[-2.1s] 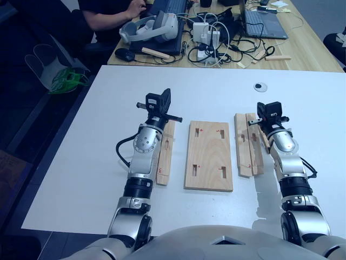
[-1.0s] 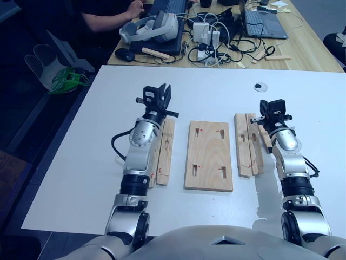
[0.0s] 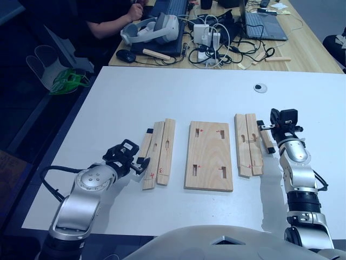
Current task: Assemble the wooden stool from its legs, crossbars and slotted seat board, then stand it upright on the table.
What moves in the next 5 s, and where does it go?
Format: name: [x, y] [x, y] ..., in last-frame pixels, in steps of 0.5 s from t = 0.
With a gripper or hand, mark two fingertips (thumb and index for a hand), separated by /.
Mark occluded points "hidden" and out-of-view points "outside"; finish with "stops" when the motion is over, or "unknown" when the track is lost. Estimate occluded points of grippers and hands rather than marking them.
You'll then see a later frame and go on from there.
wooden leg marked 4: [154, 155] [154, 155] [157, 155] [160, 155] stops
wooden crossbar with black ends: [145, 146] [145, 146] [145, 146] [145, 147] [145, 147] [145, 136] [171, 58] [200, 37] [207, 45] [232, 54] [273, 84]
left gripper: [135, 149]/[150, 158] [126, 147]/[144, 154] [129, 151]/[148, 156] [134, 156]/[154, 161] [136, 159]/[147, 161] [136, 148]/[144, 149] [156, 79]/[165, 85] [179, 58]/[189, 68] [185, 61]/[195, 72] [161, 59]/[180, 70] [129, 76]/[155, 78]
right gripper: [272, 109]/[275, 109] [272, 110]/[275, 110] [272, 109]/[275, 110] [272, 109]/[275, 109] [272, 107]/[275, 108] [289, 82]/[292, 83] [238, 38]/[245, 38] [210, 16]/[221, 16] [216, 17]/[228, 17] [244, 31]/[257, 29] [288, 69]/[299, 70]
hand on the left: [139, 5]/[143, 8] [139, 4]/[142, 8] [142, 7]/[145, 10] [145, 9]/[149, 13] [145, 10]/[150, 14] [144, 6]/[148, 10] [143, 5]/[148, 9] [142, 2]/[147, 5] [144, 0]/[149, 0] [151, 0]/[157, 0] [152, 0]/[158, 1]

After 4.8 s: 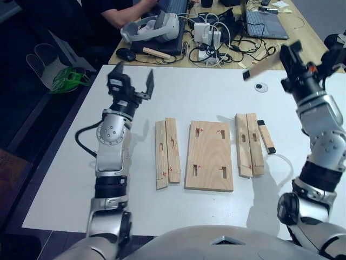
wooden leg marked 2: [243, 145] [243, 145] [243, 145] [243, 145] [245, 143] [233, 132] [230, 129] [230, 129] [230, 128] [230, 129] [233, 128]
wooden crossbar with black ends: [269, 62] [279, 116] [271, 127] [261, 128] [253, 126] [237, 117] [234, 113] [235, 111] [236, 110] [237, 111] [245, 115]
left gripper: [122, 62]/[152, 69] [139, 97]/[158, 90] [144, 98]/[164, 91] [145, 97]/[165, 90] [147, 96]/[166, 89] [148, 96]/[168, 89] [150, 95]/[170, 88] [152, 94]/[172, 87] [154, 93]/[173, 87] stops
right gripper: [283, 46]/[295, 45] [296, 104]/[304, 106] [283, 116]/[291, 118] [271, 117]/[277, 119] [259, 113]/[266, 112] [240, 102]/[245, 98] [239, 70]/[248, 66] [243, 34]/[257, 29] [241, 34]/[259, 30] [223, 80]/[249, 77] [216, 106]/[240, 104]

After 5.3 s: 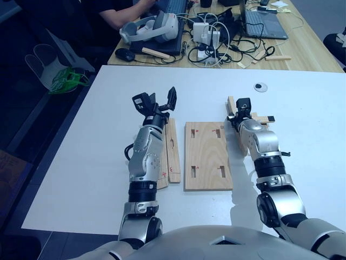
slotted wooden seat board: [208, 157] [208, 157] [208, 157] [208, 157] [208, 157] [208, 157] [208, 157] [200, 155] [187, 152] [185, 150] [183, 147]
wooden leg marked 2: [237, 126] [227, 112] [216, 98] [206, 84] [205, 87] [198, 86] [175, 59] [161, 56] [156, 66] [149, 88] [142, 110]
wooden leg marked 3: [172, 151] [172, 151] [172, 151] [172, 151] [172, 151] [172, 151] [172, 151] [169, 149] [162, 146] [159, 144] [156, 143]
wooden leg marked 4: [161, 155] [161, 155] [161, 155] [161, 155] [161, 155] [161, 155] [161, 155] [155, 153] [144, 151] [141, 151] [138, 151]
wooden crossbar with black ends: [256, 120] [246, 99] [235, 79] [224, 58] [222, 61] [215, 64] [200, 38] [189, 41] [184, 56] [176, 87] [169, 117]
left gripper: [155, 93]/[174, 87] [162, 85]/[178, 79] [170, 78]/[182, 71] [177, 71]/[186, 63] [180, 74]/[187, 67] [171, 74]/[178, 67] [150, 44]/[157, 36] [138, 40]/[145, 32] [136, 49]/[143, 42] [136, 68]/[142, 64] [136, 87]/[142, 86]
right gripper: [229, 116]/[238, 114] [217, 106]/[225, 101] [205, 95]/[211, 88] [194, 85]/[197, 76] [191, 88]/[195, 79] [188, 94]/[192, 82] [214, 150]/[216, 136] [226, 174]/[230, 165] [211, 166]/[214, 160] [221, 156]/[223, 152] [231, 146]/[233, 144]
hand on the left: [151, 0]/[157, 0] [141, 0]/[146, 0] [130, 0]/[134, 0] [119, 0]/[123, 0] outside outside outside outside outside outside outside

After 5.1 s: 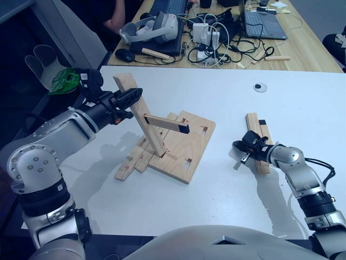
slotted wooden seat board: [182, 147] [183, 146] [190, 139] [202, 124] [203, 116] stops
wooden leg marked 2: [141, 114] [144, 120] [155, 117] [174, 102] [181, 97] [178, 101] [176, 101] stops
wooden crossbar with black ends: [167, 123] [172, 131] [184, 128] [201, 112] [206, 107] [206, 111] [204, 110] stops
left gripper: [136, 90]/[142, 90] [134, 99]/[146, 98] [143, 99]/[156, 96] [164, 85]/[176, 81] [174, 75]/[187, 74] [168, 77]/[185, 80] [143, 109]/[163, 114] [118, 141]/[140, 148] [119, 140]/[141, 147] [121, 142]/[141, 149] [123, 148]/[139, 156]
right gripper: [233, 144]/[235, 142] [236, 143]/[238, 141] [238, 138]/[240, 136] [237, 131]/[239, 129] [235, 128]/[237, 126] stops

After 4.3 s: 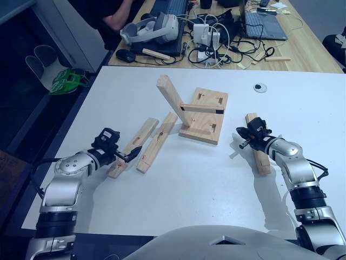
wooden leg marked 2: [175, 101] [175, 101] [175, 101] [175, 101] [175, 101] [175, 101] [175, 101] [175, 101] [175, 101] [177, 102] [187, 106]
wooden leg marked 4: [134, 147] [134, 148] [124, 121] [100, 53] [103, 13] [146, 15] [190, 17] [210, 14] [221, 10] [262, 49] [254, 98]
wooden crossbar with black ends: [202, 109] [202, 109] [202, 109] [202, 109] [202, 109] [202, 109] [202, 109] [202, 109] [202, 109] [204, 109] [214, 112]
left gripper: [119, 140]/[142, 146] [122, 146]/[140, 153] [114, 127]/[130, 134] [88, 70]/[108, 75] [88, 35]/[109, 41] [127, 29]/[145, 43] [166, 23]/[181, 44] [178, 16]/[198, 40] [149, 5]/[194, 23] [126, 34]/[159, 52] [162, 85]/[182, 104]
right gripper: [236, 129]/[238, 127] [237, 128]/[239, 126] [246, 109]/[248, 108] [267, 64]/[272, 63] [275, 32]/[281, 32] [261, 19]/[269, 18] [246, 5]/[258, 5] [247, 0]/[260, 0] [263, 1]/[277, 1] [279, 14]/[290, 17] [267, 71]/[275, 74]

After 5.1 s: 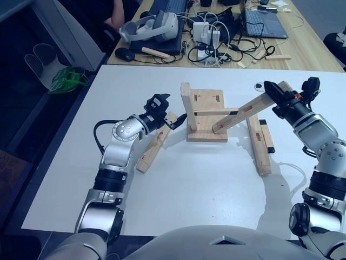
slotted wooden seat board: [207, 116] [206, 118] [204, 120] [198, 121] [194, 122] [192, 122] [190, 119] stops
wooden leg marked 2: [189, 107] [196, 113] [197, 117] [192, 120] [188, 120] [186, 118] [185, 114] [183, 116] [181, 118] [190, 117] [206, 115]
wooden leg marked 4: [252, 108] [255, 101] [249, 98] [238, 98] [231, 98] [227, 97] [224, 92] [223, 94] [221, 95] [222, 91] [225, 82]
wooden crossbar with black ends: [216, 112] [221, 111] [221, 111] [215, 111] [210, 112] [207, 112] [205, 107] [204, 109] [202, 111] [207, 108] [215, 102]
left gripper: [169, 95]/[187, 114] [161, 87]/[182, 103] [157, 80]/[181, 94] [157, 78]/[181, 91] [158, 77]/[182, 91] [159, 77]/[183, 90] [160, 78]/[183, 92] [158, 75]/[184, 87] [157, 72]/[185, 83] [131, 64]/[159, 68] [89, 52]/[116, 47]
right gripper: [264, 82]/[272, 85] [263, 76]/[270, 78] [252, 73]/[259, 73] [235, 75]/[243, 74] [225, 85]/[234, 82] [220, 94]/[232, 88] [221, 77]/[242, 71] [219, 64]/[234, 60] [218, 50]/[226, 49] [204, 64]/[209, 63] [182, 97]/[185, 94]

